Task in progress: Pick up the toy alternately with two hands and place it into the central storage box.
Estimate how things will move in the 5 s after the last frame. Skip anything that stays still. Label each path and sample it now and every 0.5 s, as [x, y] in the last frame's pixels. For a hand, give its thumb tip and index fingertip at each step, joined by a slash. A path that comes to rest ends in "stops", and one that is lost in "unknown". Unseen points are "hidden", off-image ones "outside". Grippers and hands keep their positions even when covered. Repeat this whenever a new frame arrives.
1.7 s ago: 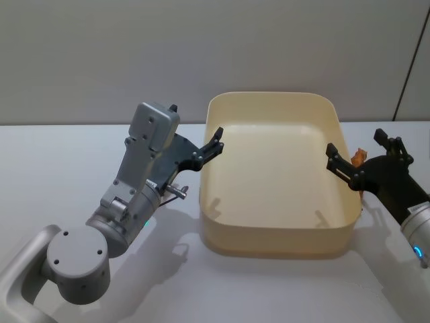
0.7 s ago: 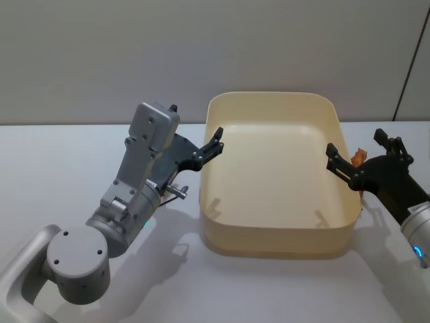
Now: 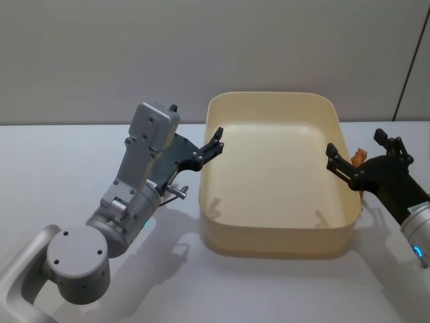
black toy panther: hidden hidden [394, 168] [394, 168] [394, 168] [394, 168] [392, 165] [384, 161] [393, 147] [414, 115] [400, 95]
right robot hand: [331, 145]/[379, 131] [343, 146]/[392, 134] [356, 147]/[406, 137] [382, 162]/[424, 150] [388, 169]/[429, 158] [382, 171]/[428, 163] [368, 167]/[405, 161] [371, 166]/[389, 160] [384, 159]/[400, 152] [407, 132]/[425, 122] [394, 114]/[414, 105]

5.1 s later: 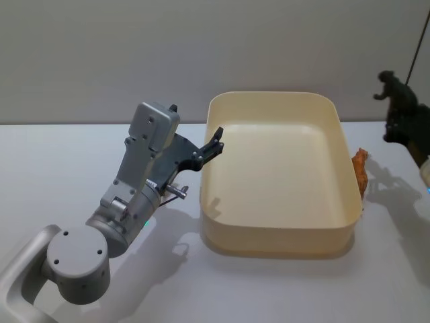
black toy panther: [398, 93] [329, 97] [269, 153] [265, 155] [264, 155] [264, 155] [264, 155] [263, 155] stops
beige storage box: [278, 174] [278, 174] [278, 174] [278, 174] [277, 174] [277, 174] [277, 174] [275, 174] [271, 175] [268, 175] [267, 175]
right robot hand: [391, 112]/[411, 104] [327, 112]/[345, 103] [280, 108]/[310, 97] [306, 106]/[350, 94] [339, 116]/[386, 106] [357, 137]/[404, 125] [369, 156]/[415, 143] [357, 168]/[402, 154] [348, 175]/[391, 160] [345, 178]/[386, 162] [348, 179]/[386, 165]

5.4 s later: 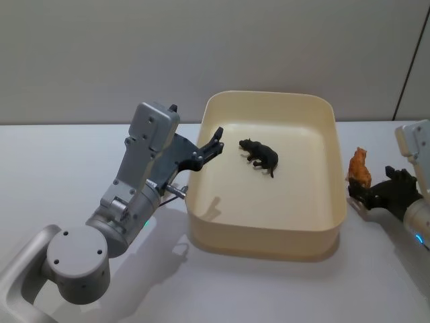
orange toy tiger: [359, 173] [367, 170] [376, 142] [385, 114] [348, 104] [317, 132] [298, 182] stops
left robot hand: [220, 129]/[174, 106] [220, 129]/[174, 106] [220, 129]/[174, 106] [220, 129]/[174, 106] [220, 129]/[174, 106] [220, 129]/[174, 106] [220, 129]/[174, 106] [220, 129]/[174, 106] [221, 131]/[175, 108] [202, 131]/[157, 112] [193, 139]/[147, 122]
right robot hand: [351, 180]/[388, 168] [362, 178]/[381, 172] [370, 150]/[389, 146] [378, 122]/[398, 121] [341, 112]/[363, 114] [304, 113]/[333, 112] [275, 118]/[314, 110] [296, 106]/[341, 100] [310, 99]/[355, 95] [314, 96]/[359, 93] [315, 96]/[361, 92]

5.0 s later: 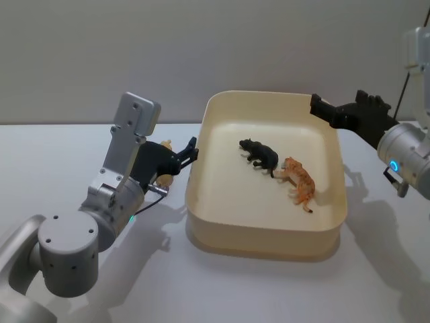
yellow toy animal: [165, 166] [165, 166] [165, 166] [165, 166] [164, 165] [164, 161] [163, 143] [162, 126] [172, 113] [199, 107] [225, 102]
left robot hand: [193, 139]/[147, 122] [184, 149]/[139, 135] [178, 156]/[134, 143] [172, 162]/[129, 152] [173, 163]/[132, 154] [176, 159]/[139, 151] [175, 143]/[145, 136] [173, 126]/[150, 120] [183, 114]/[165, 109] [208, 111]/[191, 102] [233, 107]/[218, 96]

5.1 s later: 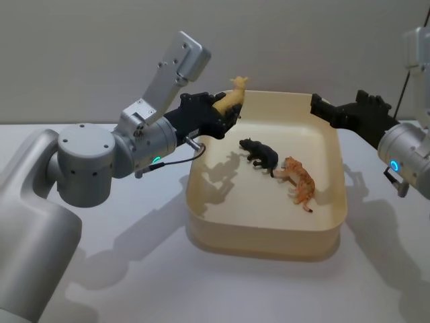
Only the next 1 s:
yellow toy animal: [230, 101] [226, 138] [222, 168]
left robot hand: [239, 106]/[223, 95] [248, 110]/[221, 92] [255, 114]/[219, 89]

